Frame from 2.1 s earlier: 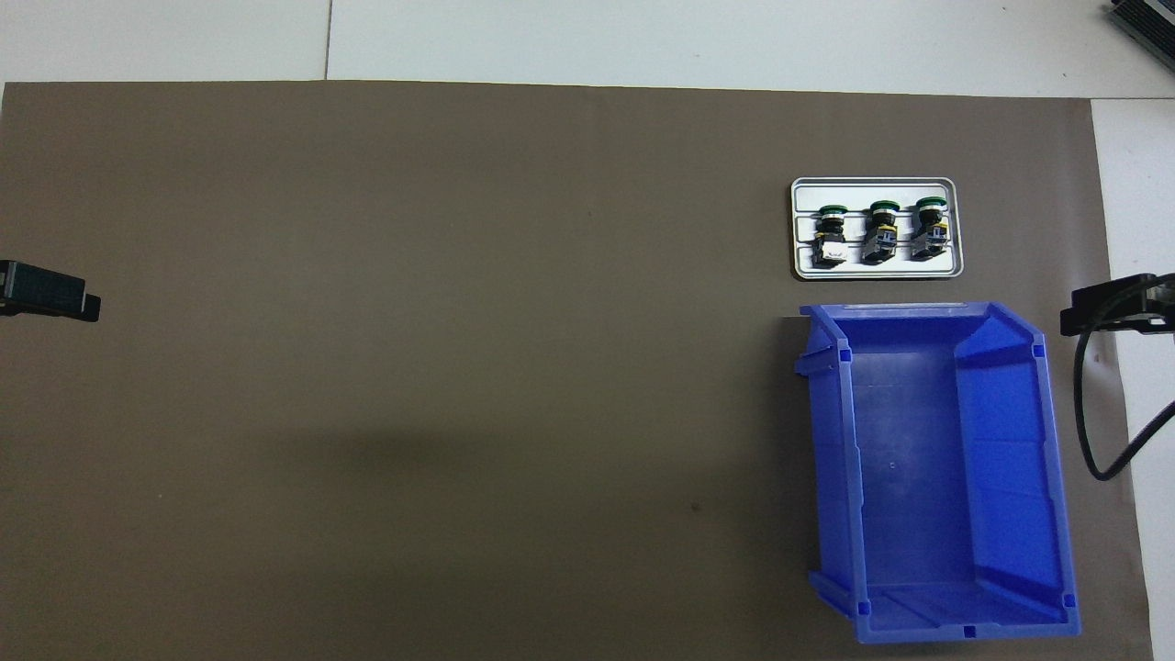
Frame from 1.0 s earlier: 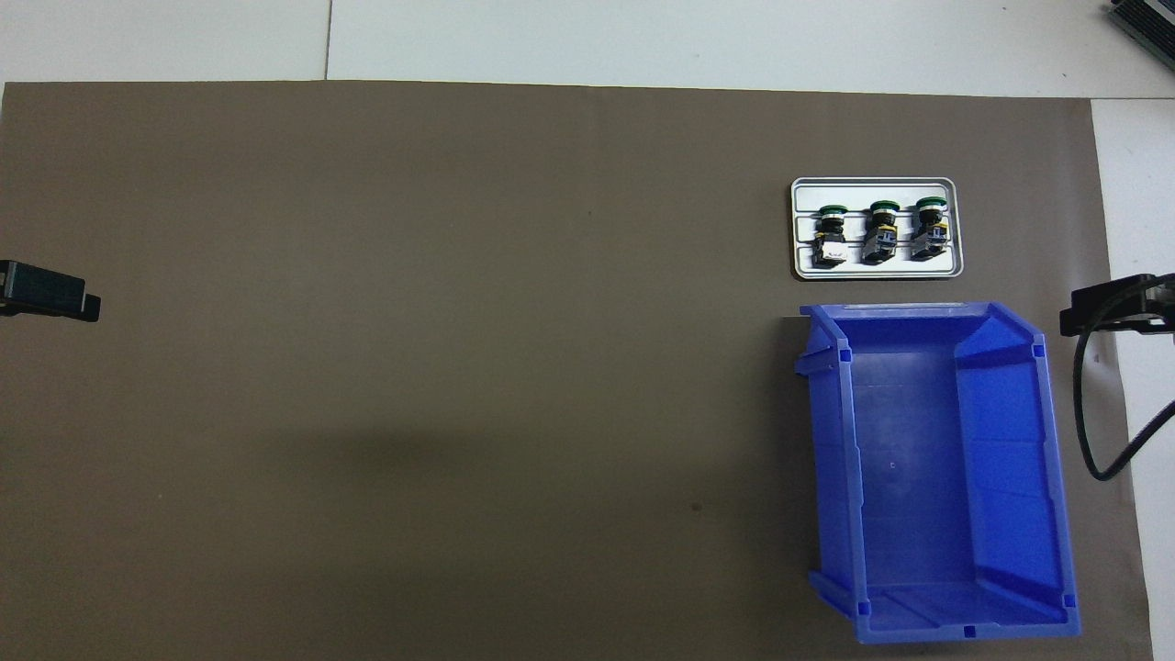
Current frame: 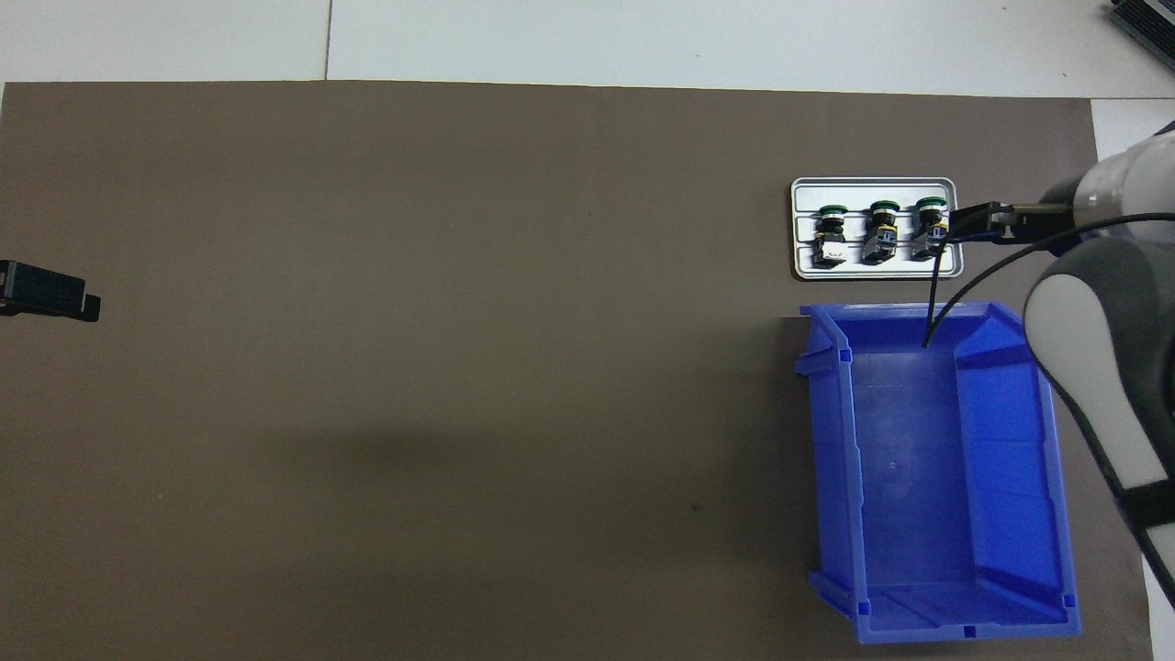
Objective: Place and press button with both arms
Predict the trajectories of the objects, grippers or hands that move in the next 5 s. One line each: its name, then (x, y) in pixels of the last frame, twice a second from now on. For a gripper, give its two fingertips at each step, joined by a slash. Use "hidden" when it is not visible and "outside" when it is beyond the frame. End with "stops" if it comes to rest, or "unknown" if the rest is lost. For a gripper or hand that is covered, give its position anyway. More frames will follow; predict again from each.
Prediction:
green-capped push button: (881, 231) (881, 231) (881, 231) (881, 231) (885, 222) (899, 195) (909, 180) hidden (582, 319) hidden hidden
robot's right gripper: (1035, 237)/(953, 232) (943, 217)/(877, 211) (916, 229)/(856, 220) (909, 234)/(859, 226) (891, 232)/(870, 229) (921, 183)/(899, 175) (837, 186)/(822, 165) (693, 255)/(687, 230) (577, 337)/(576, 314) (557, 359)/(557, 337) (544, 386)/(543, 353)

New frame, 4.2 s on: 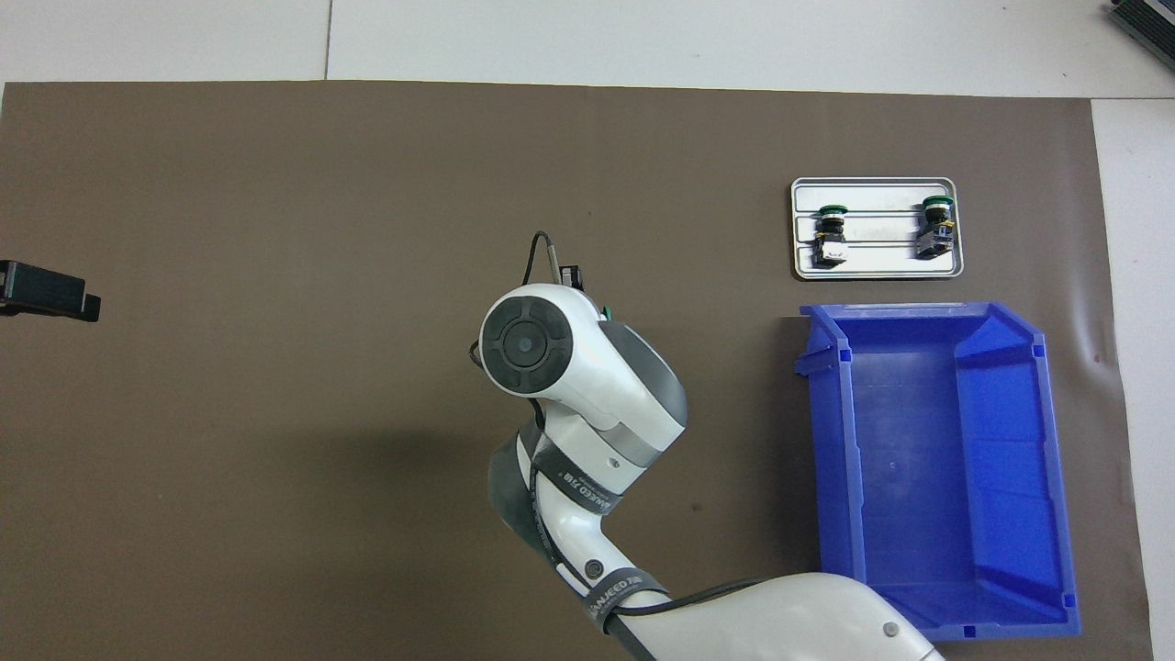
green-capped push button: (582, 319) hidden hidden hidden (540, 373) stops
robot's right gripper: (565, 348)/(565, 326) (550, 369)/(549, 347) (544, 393)/(542, 343) (582, 342)/(564, 275) (747, 275)/(701, 209) (986, 249)/(906, 203) (1152, 283)/(1047, 267) (1146, 301)/(1042, 294) (1143, 313)/(1039, 307) (1140, 322)/(1035, 318) (1140, 323)/(1035, 320)

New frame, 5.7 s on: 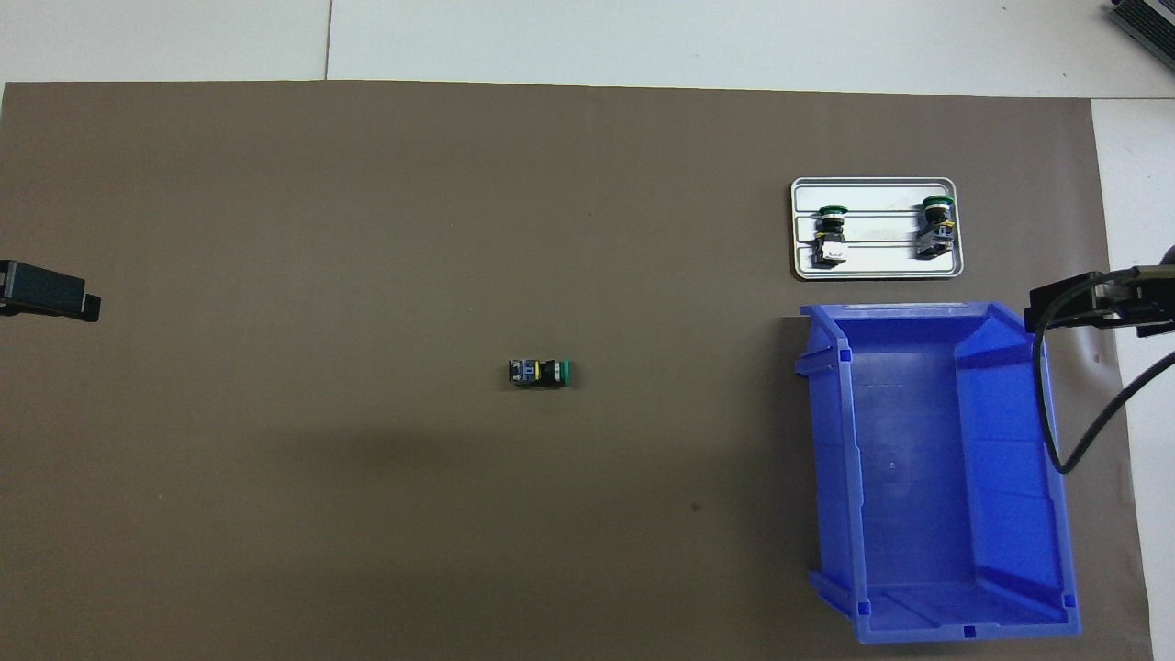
robot's left gripper: (111, 308)/(11, 305) (174, 311)/(77, 300) (331, 333)/(261, 280) (425, 372)/(391, 295) (509, 384)/(491, 311) (542, 391)/(527, 325) (556, 397)/(540, 333) (566, 398)/(549, 336) (573, 406)/(557, 348) (552, 368)/(544, 342) (485, 294)/(469, 269)

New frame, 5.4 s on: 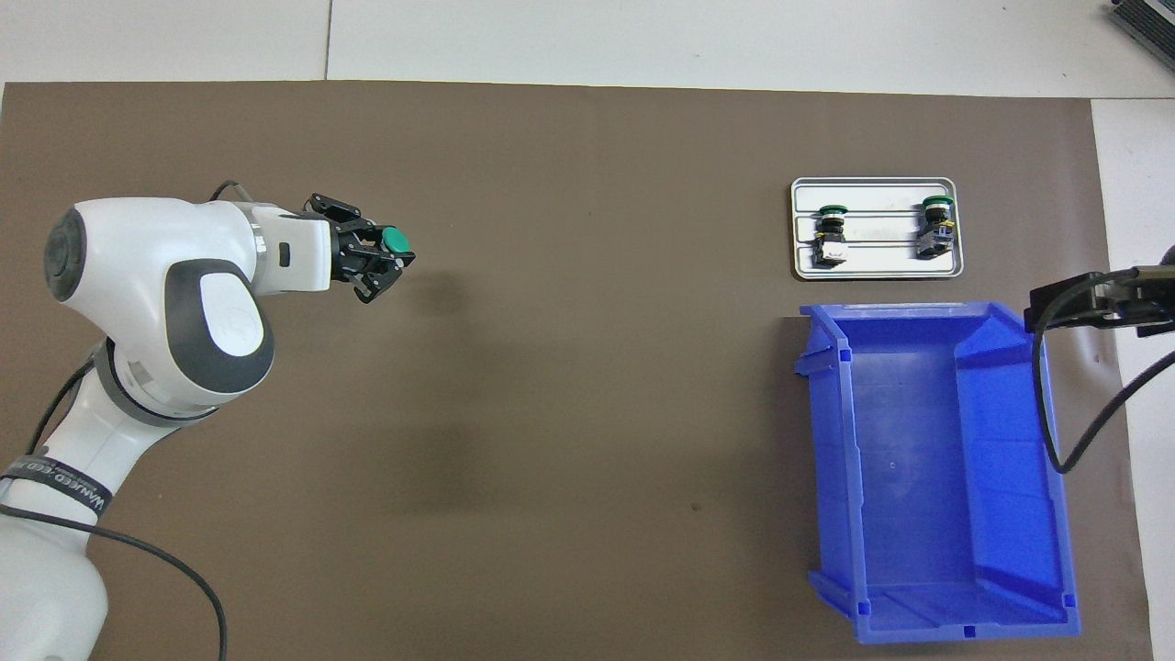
green-capped push button: (393, 244) (338, 212) (289, 208) (279, 221) (269, 234) (274, 245) (335, 247) (437, 254) (475, 267) stops
robot's left gripper: (407, 256)/(391, 233) (351, 216)/(333, 196) (295, 208)/(278, 190) (286, 219)/(270, 201) (267, 235)/(253, 218) (273, 242)/(258, 224) (341, 245)/(327, 227) (452, 248)/(437, 230) (492, 267)/(477, 249) (489, 268)/(473, 250) (489, 278)/(462, 247)

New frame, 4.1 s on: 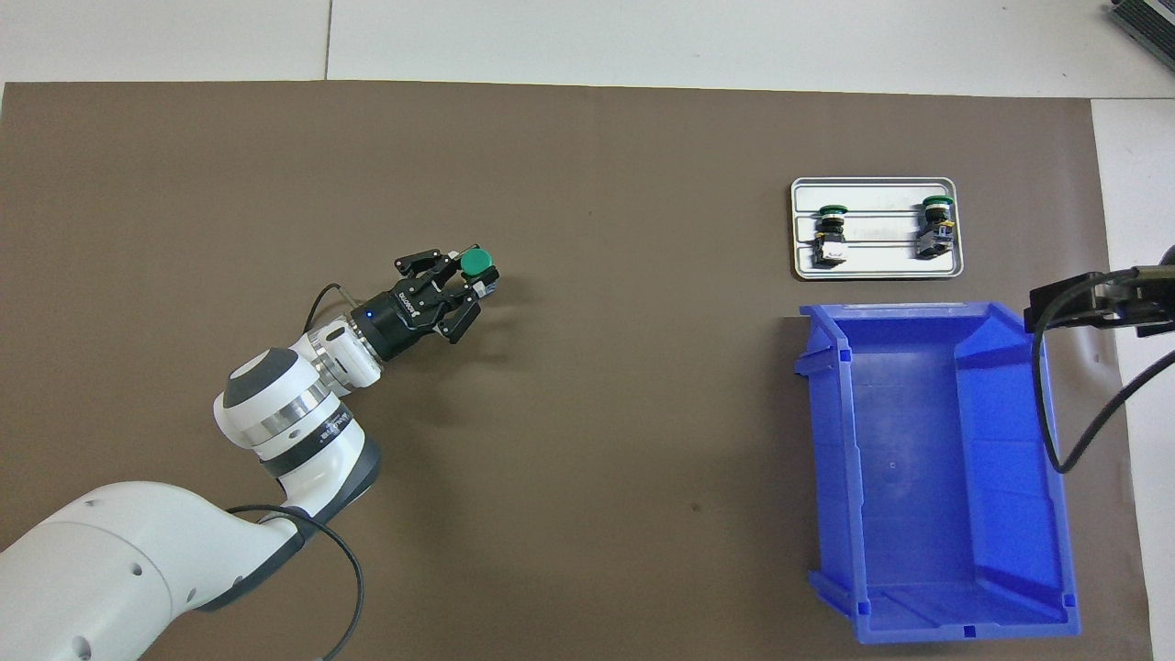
robot's left gripper: (492, 267)/(477, 249) (489, 269)/(473, 250) (488, 278)/(461, 247) (470, 273)/(445, 244) (433, 276)/(413, 248) (424, 253)/(405, 238) (420, 249)/(420, 248) (458, 272)/(457, 271) (462, 280)/(462, 279) (390, 260)/(389, 260) (246, 277)/(211, 271)

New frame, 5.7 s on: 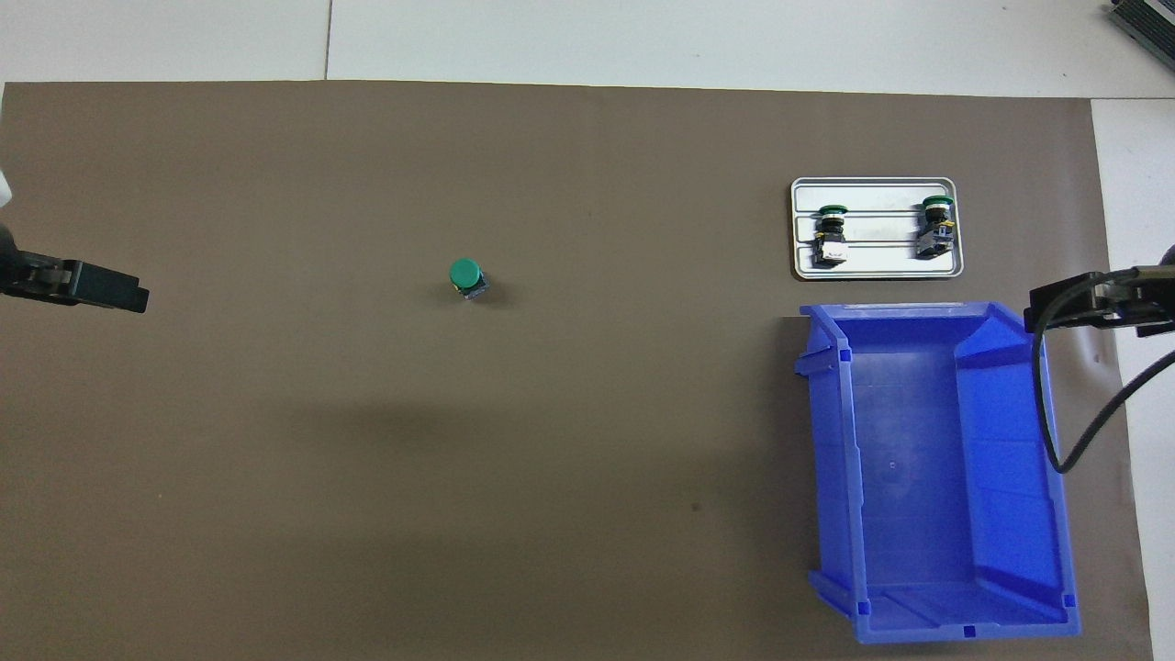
robot's left gripper: (137, 299)/(44, 289) (112, 289)/(11, 276) (109, 287)/(7, 275) (108, 291)/(4, 279) (107, 307)/(3, 295) stops
robot's right gripper: (1139, 323)/(1035, 320) (1139, 323)/(1035, 320) (1139, 323)/(1035, 320) (1139, 324)/(1034, 320) (1005, 290)/(908, 295) (695, 282)/(617, 276) (555, 286)/(480, 284) (499, 262)/(429, 268) (504, 266)/(438, 275) (502, 274)/(437, 285) (493, 267)/(443, 277)

